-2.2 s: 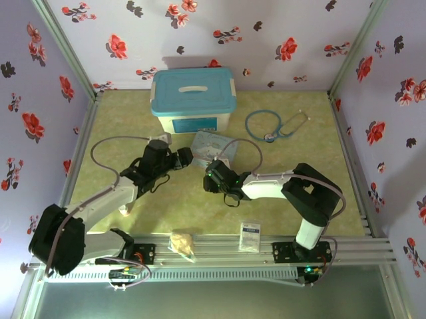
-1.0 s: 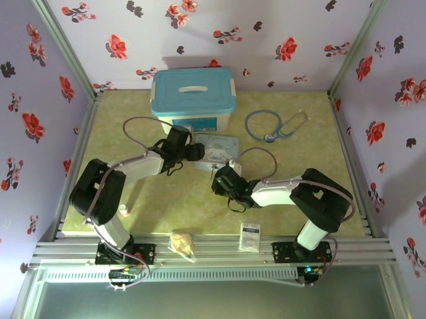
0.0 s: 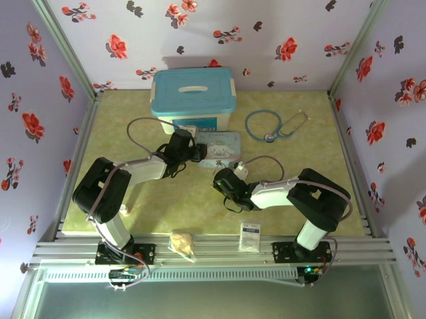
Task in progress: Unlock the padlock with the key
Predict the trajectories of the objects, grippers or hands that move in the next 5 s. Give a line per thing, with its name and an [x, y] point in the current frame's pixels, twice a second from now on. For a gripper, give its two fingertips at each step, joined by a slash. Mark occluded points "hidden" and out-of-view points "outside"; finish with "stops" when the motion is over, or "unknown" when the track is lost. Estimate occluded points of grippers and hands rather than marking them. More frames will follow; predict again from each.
brass padlock with key: [215, 177] [216, 175] [218, 171] [218, 171] [219, 171] [219, 172] [218, 171] [216, 169] [214, 166] stops
robot's left gripper: [193, 147]/[204, 148] [193, 146]/[203, 147] [193, 145]/[202, 147] [193, 145]/[202, 146] [192, 145]/[202, 146] [193, 143]/[206, 143] [193, 144]/[206, 143] [194, 143]/[206, 142] stops
robot's right gripper: [219, 178]/[222, 181] [219, 175]/[221, 178] [221, 170]/[223, 172] [230, 166]/[231, 169] [225, 162]/[232, 167] [221, 178]/[234, 172] [217, 179]/[227, 171] [216, 177]/[222, 173] [226, 169]/[230, 167] [220, 170]/[233, 168] [209, 169]/[224, 167]

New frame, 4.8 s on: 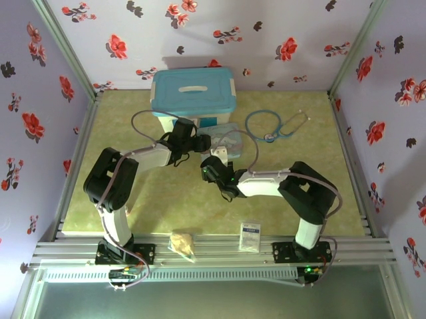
brass padlock with key: [212, 165] hidden hidden hidden [212, 163] [212, 163] hidden hidden hidden hidden [234, 161]
robot's right gripper: [208, 167]/[223, 165] [207, 169]/[222, 167] [213, 167]/[221, 168] [222, 166]/[222, 166] [222, 161]/[237, 165] [216, 159]/[234, 159] [208, 166]/[224, 164] [212, 165]/[221, 164] [230, 163]/[238, 164] [238, 155]/[251, 159] [241, 157]/[253, 163]

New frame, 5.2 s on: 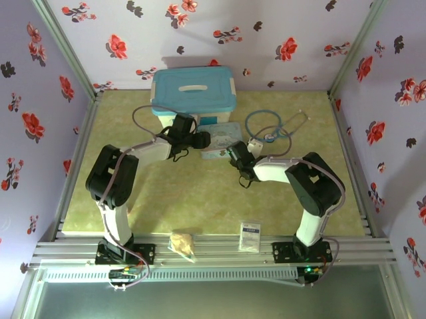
brass padlock with key: [232, 161] [231, 161] hidden hidden hidden hidden hidden hidden [260, 177] stops
robot's left gripper: [195, 138]/[207, 138] [195, 140]/[207, 140] [195, 140]/[207, 140] [195, 141]/[206, 141] [192, 136]/[205, 136] [189, 144]/[202, 144] [188, 145]/[200, 145] [176, 146]/[189, 146] [155, 148]/[174, 146] [116, 146]/[140, 141] [106, 152]/[129, 146]
robot's right gripper: [239, 157]/[251, 162] [238, 155]/[250, 161] [237, 157]/[248, 161] [244, 168]/[256, 171] [240, 169]/[254, 173] [244, 169]/[255, 172] [249, 172]/[255, 174] [257, 180]/[265, 180] [260, 172]/[281, 173] [294, 146]/[319, 152] [294, 144]/[316, 151]

